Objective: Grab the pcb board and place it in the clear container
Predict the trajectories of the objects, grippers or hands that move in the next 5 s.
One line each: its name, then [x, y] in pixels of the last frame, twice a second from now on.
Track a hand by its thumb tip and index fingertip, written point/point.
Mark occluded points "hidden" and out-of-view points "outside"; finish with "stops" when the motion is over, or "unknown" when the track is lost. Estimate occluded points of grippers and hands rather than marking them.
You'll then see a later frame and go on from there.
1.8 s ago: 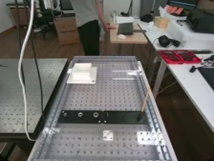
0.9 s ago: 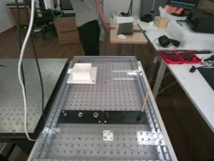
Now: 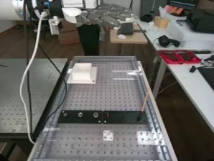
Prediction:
white and grey robot hand: [102, 21]/[133, 15] [98, 44]/[129, 38] [97, 71]/[126, 72] [102, 79]/[129, 83] [107, 87]/[132, 93] [112, 95]/[134, 104] [113, 99]/[134, 108] [113, 103]/[134, 113] [113, 105]/[135, 115] [113, 107]/[136, 117] [113, 109]/[136, 119]
human hand in black glove on the left: outside [100, 3]/[106, 4] [100, 13]/[105, 15] [101, 17]/[106, 19] [103, 21]/[108, 23] [104, 25]/[109, 27] [104, 26]/[110, 28] [105, 26]/[110, 29] [105, 27]/[110, 29] stops

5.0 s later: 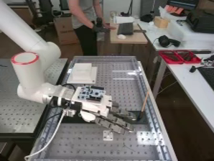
white and grey robot hand: [113, 109]/[136, 119] [113, 101]/[137, 108] [114, 92]/[137, 97] [116, 63]/[136, 64] [121, 45]/[137, 45] [124, 49]/[138, 49] [126, 56]/[140, 56] [129, 63]/[141, 63] [129, 62]/[142, 61] [123, 56]/[141, 54] [116, 48]/[141, 46]
human hand in black glove on the left: [105, 28]/[110, 30] [105, 22]/[110, 23] [104, 16]/[109, 17] [106, 10]/[111, 10] [108, 10]/[112, 10] [109, 13]/[114, 14] [110, 15]/[115, 16] [111, 17]/[116, 18] [111, 17]/[116, 18] [108, 11]/[113, 12] [105, 4]/[110, 5]

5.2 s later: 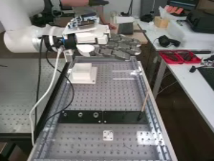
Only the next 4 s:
white and grey robot hand: [113, 45]/[140, 43] [102, 49]/[137, 52] [94, 47]/[137, 52] [89, 44]/[130, 46] [90, 42]/[130, 44] [94, 40]/[134, 43] [94, 38]/[138, 37] [94, 36]/[142, 31] [94, 35]/[144, 27]
bare human hand on the right: [108, 31]/[116, 28] [111, 28]/[118, 27] [116, 31]/[124, 27] [119, 29]/[127, 26] outside outside outside outside outside

